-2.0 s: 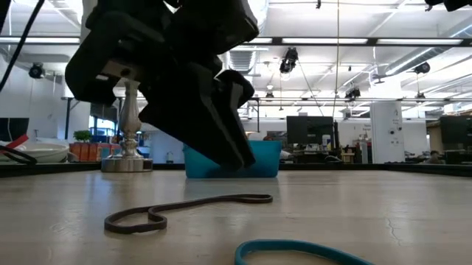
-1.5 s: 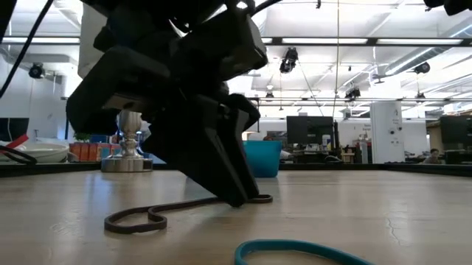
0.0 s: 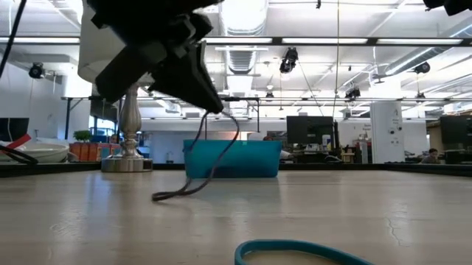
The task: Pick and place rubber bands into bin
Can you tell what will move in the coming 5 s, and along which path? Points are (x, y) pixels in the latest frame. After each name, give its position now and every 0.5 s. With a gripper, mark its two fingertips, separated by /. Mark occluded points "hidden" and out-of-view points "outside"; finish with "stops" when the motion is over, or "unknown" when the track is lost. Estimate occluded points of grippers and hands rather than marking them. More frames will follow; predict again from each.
brown rubber band: (198, 160) (236, 110) (224, 72) (229, 101) (226, 128) hidden hidden hidden hidden hidden hidden
robot's left gripper: (218, 112)/(218, 112) (240, 62)/(240, 62) (230, 33)/(230, 33) (231, 65)/(231, 65) (224, 102)/(224, 102) (223, 106)/(223, 106) (225, 93)/(226, 97) (214, 67)/(212, 71) (182, 64)/(179, 66) (172, 54)/(168, 55) (172, 54)/(168, 55)
robot's right gripper: (469, 5)/(453, 10) (469, 5)/(453, 10) (468, 7)/(453, 11) (469, 7)/(453, 11) (468, 8)/(453, 12) (467, 12)/(452, 16) (459, 13)/(445, 17) outside outside outside outside/(464, 142)

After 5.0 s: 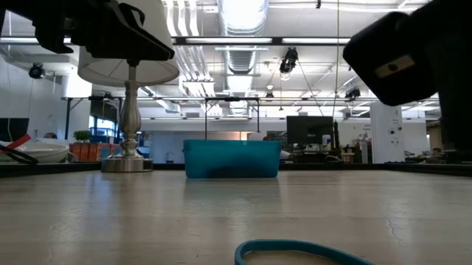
teal rubber band: (310, 258) (310, 258) (310, 258) (315, 247) (328, 220) (341, 193) (307, 102) (251, 96) (236, 96) (228, 101) (233, 120)
robot's right gripper: outside/(464, 142) outside/(461, 230) outside outside outside (364, 109)/(364, 109) (298, 29)/(298, 29) (252, 43)/(252, 43) (243, 37)/(243, 37) (234, 67)/(234, 67) (239, 88)/(239, 88)

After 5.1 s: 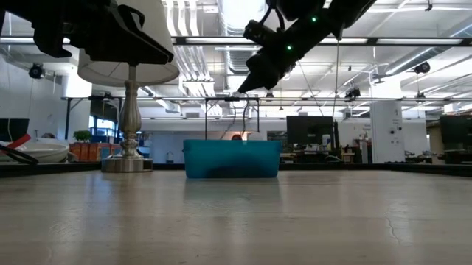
robot's left gripper: (171, 58)/(167, 59) (172, 54)/(169, 55) outside (194, 21)/(193, 21) (140, 31)/(137, 30) (126, 45)/(122, 44) (118, 50)/(114, 50) (118, 51)/(114, 51) stops
robot's right gripper: (239, 90)/(239, 90) (237, 92)/(239, 92) (271, 15)/(270, 18) outside outside/(355, 3) (375, 12)/(367, 16) outside/(382, 4) outside outside (399, 16)/(390, 20) (384, 45)/(376, 48)

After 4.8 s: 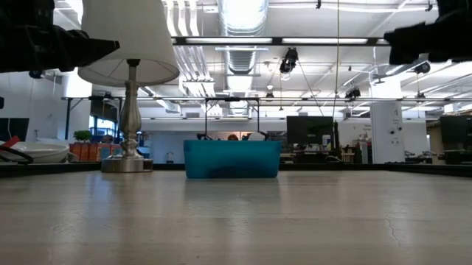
robot's left gripper: (119, 52)/(115, 53) (119, 58)/(116, 59) (119, 60)/(116, 61) (122, 65)/(119, 67) stops
robot's right gripper: (395, 30)/(386, 33) (377, 53)/(371, 55) (377, 58)/(371, 60) stops

